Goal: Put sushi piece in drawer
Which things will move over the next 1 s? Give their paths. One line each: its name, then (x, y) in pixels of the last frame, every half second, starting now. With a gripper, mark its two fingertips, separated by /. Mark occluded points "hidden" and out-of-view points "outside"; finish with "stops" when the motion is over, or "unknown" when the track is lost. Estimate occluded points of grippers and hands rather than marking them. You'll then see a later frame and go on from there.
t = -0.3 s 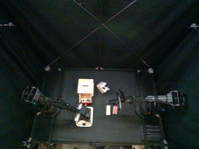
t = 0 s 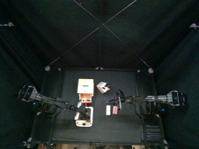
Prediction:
sushi piece: (88, 110) (87, 99) (85, 99)
robot's left gripper: (89, 111)/(88, 116) (87, 97)/(87, 101) (86, 95)/(86, 102)

